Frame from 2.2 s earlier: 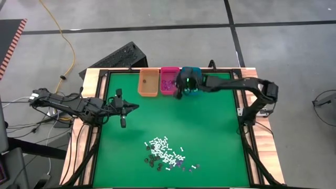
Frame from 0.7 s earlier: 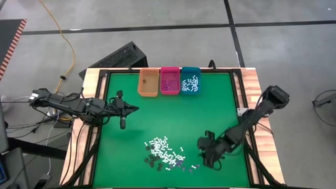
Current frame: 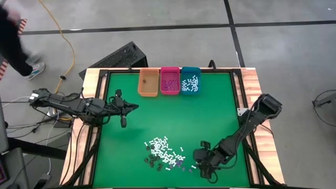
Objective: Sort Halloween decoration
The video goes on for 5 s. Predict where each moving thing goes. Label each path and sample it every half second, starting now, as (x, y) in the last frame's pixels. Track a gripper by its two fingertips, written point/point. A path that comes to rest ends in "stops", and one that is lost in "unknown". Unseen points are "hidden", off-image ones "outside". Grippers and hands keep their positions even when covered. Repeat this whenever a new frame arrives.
robot's right gripper: (196, 167)/(197, 160) (200, 169)/(199, 162) (199, 170)/(199, 163) (198, 169)/(197, 162) (195, 165)/(195, 160) (192, 158)/(192, 158) (185, 145)/(185, 145) (176, 113)/(176, 113) (168, 94)/(168, 93) (157, 104)/(159, 99) (158, 104)/(159, 99)

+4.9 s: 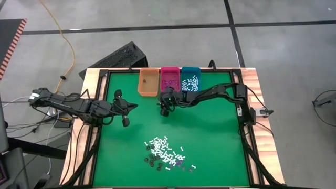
robot's right gripper: (157, 103)/(159, 99) (159, 104)/(160, 99) (160, 105)/(161, 101) (158, 106)/(160, 101) (154, 105)/(157, 100) (154, 106)/(156, 101) (155, 106)/(156, 103) (156, 106)/(156, 105) (153, 102)/(154, 102) (151, 109)/(153, 103) (153, 110)/(155, 105)

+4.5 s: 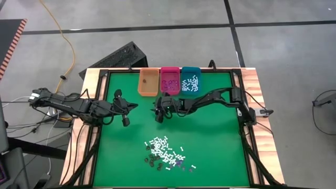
small purple decoration: hidden hidden hidden (154, 101) hidden (169, 82) stops
robot's right gripper: (151, 109)/(153, 103) (153, 110)/(155, 105) (154, 108)/(154, 108) (152, 102)/(152, 102) (164, 81)/(165, 80) (161, 102)/(162, 98) (174, 147)/(173, 141) (181, 150)/(183, 146) (180, 150)/(182, 146) (183, 149)/(184, 147) (182, 141)/(182, 140)

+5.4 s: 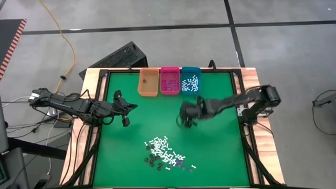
robot's right gripper: (186, 109)/(187, 109) (193, 85)/(194, 84) (181, 104)/(183, 99) (166, 133)/(167, 128) (164, 139)/(165, 135) (169, 138)/(169, 135) (173, 146)/(172, 142) (172, 146)/(171, 141) (172, 145)/(171, 142) (173, 143)/(173, 142) (176, 125)/(176, 125)

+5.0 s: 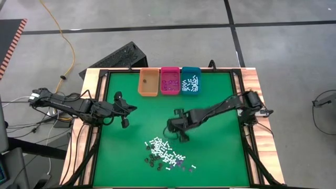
robot's right gripper: (176, 125)/(176, 125) (174, 110)/(174, 108) (170, 117)/(171, 116) (170, 120)/(171, 119) (167, 120)/(171, 117) (168, 123)/(172, 120) (170, 124)/(172, 122) (171, 123)/(171, 123) (176, 116)/(176, 116) (192, 86)/(192, 86) (186, 86)/(190, 82)

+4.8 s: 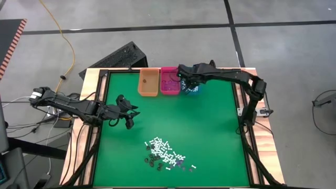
robot's right gripper: (191, 84)/(194, 81) (179, 120)/(181, 114) (192, 159)/(194, 153) (195, 168)/(196, 162) (195, 169)/(196, 164) (194, 171)/(195, 166) (194, 166)/(194, 166) (195, 136)/(195, 135) (195, 82)/(195, 82) (191, 83)/(194, 79) (178, 119)/(180, 114)

